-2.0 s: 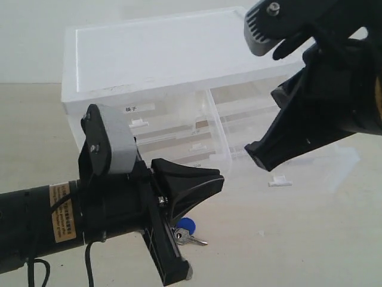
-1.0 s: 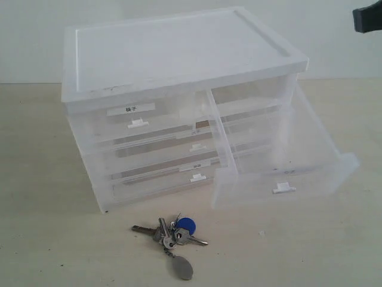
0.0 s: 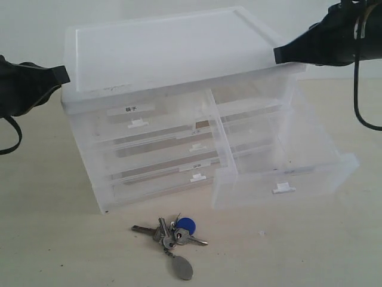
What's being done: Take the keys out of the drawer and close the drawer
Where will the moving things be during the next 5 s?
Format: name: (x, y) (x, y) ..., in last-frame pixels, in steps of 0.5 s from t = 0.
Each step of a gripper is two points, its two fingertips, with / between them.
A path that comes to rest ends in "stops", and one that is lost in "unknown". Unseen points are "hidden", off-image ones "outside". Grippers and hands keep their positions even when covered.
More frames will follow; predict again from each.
translucent white drawer cabinet: (181, 108) (171, 108) (173, 108) (213, 108) (206, 108) (175, 108) (175, 108) (175, 108) (177, 107) (181, 105) (180, 103)
small clear plastic drawer: (275, 148) (253, 158) (248, 167) (291, 166) (280, 168) (236, 175) (236, 175) (236, 175) (238, 169) (243, 157) (242, 147)
robot's left gripper: (68, 77)/(70, 76) (68, 80)/(69, 80) (65, 74)/(67, 73) (68, 24)/(70, 23) (27, 15)/(29, 14) (28, 19)/(30, 19) (31, 27)/(33, 26) (39, 38)/(41, 37) (39, 37)/(41, 36) (40, 37)/(42, 37) (41, 31)/(43, 31)
robot's right gripper: (304, 50)/(305, 50) (283, 69)/(284, 69) (278, 79)/(278, 79) (266, 28)/(267, 27) (335, 77)/(336, 77) (305, 80)/(306, 79) (249, 193)/(252, 168) (267, 235)/(269, 194) (262, 232)/(263, 214) (269, 196)/(269, 193) (270, 185)/(270, 182)

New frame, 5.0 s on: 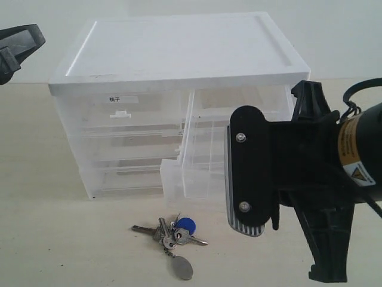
translucent white drawer cabinet: (180, 103) (181, 100) (178, 103) (179, 100) (179, 96) (178, 96) (178, 96) (178, 96) (178, 94) (178, 93) (180, 92)
small clear plastic drawer: (242, 147) (248, 147) (240, 152) (243, 147) (248, 135) (252, 133) (252, 142) (252, 142) (254, 130) (257, 118) (262, 113)
robot's left gripper: (41, 31)/(43, 31) (74, 39)/(76, 40) (113, 51)/(115, 52) (123, 69)/(125, 70) (125, 70)/(127, 71) (129, 74)/(131, 75) (129, 73)/(131, 75) (129, 74)/(131, 75) (130, 81)/(132, 83) (130, 94)/(132, 95) (132, 95)/(134, 97)
robot's right gripper: (270, 185)/(270, 182) (281, 179)/(280, 174) (270, 190)/(270, 186) (278, 170)/(277, 164) (275, 162)/(274, 151) (248, 134)/(249, 90) (282, 219)/(281, 217) (277, 193)/(277, 191) (278, 162)/(278, 160) (269, 130)/(269, 129) (265, 119)/(265, 118)

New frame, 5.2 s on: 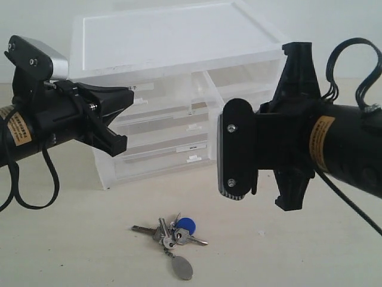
small clear plastic drawer: (264, 112) (265, 115) (266, 117) (258, 102) (254, 97) (254, 96) (252, 97) (251, 99) (255, 100) stops
robot's left gripper: (133, 94)/(134, 96) (127, 79)/(129, 80) (182, 139)/(183, 142) (253, 121)/(255, 123) (249, 81)/(250, 82) (170, 5)/(172, 6) (45, 45)/(48, 45) (78, 63)/(80, 63) (82, 64)/(84, 64) (75, 39)/(77, 39) (64, 47)/(67, 47)
robot's right gripper: (254, 118)/(254, 117) (291, 14)/(292, 13) outside outside outside outside (303, 25)/(303, 25) (284, 41)/(284, 41) (306, 62)/(306, 62) (279, 85)/(279, 85) (329, 53)/(329, 53)

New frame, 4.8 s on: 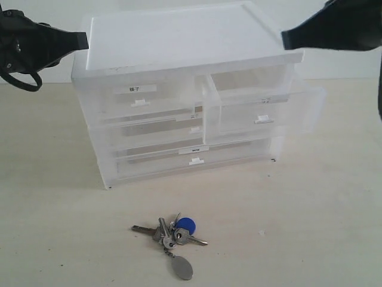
translucent white drawer cabinet: (184, 92) (184, 92) (185, 100) (191, 101) (198, 101) (200, 100) (201, 100) (201, 100) (203, 99) stops
small clear plastic drawer: (256, 100) (256, 100) (244, 129) (252, 130) (264, 127) (268, 119) (258, 101) (253, 93) (255, 91) (257, 87) (257, 87)
robot's left gripper: (74, 44)/(76, 44) (84, 61)/(86, 61) (85, 71)/(87, 70) (74, 25)/(76, 24) outside outside outside outside outside outside outside
robot's right gripper: (318, 28)/(319, 28) (304, 62)/(304, 62) (300, 91)/(300, 91) (308, 58)/(308, 58) (252, 164)/(252, 163) (255, 136)/(255, 136) (262, 101)/(262, 101) (262, 110)/(262, 109) (251, 120)/(251, 120) (247, 116)/(247, 116) outside

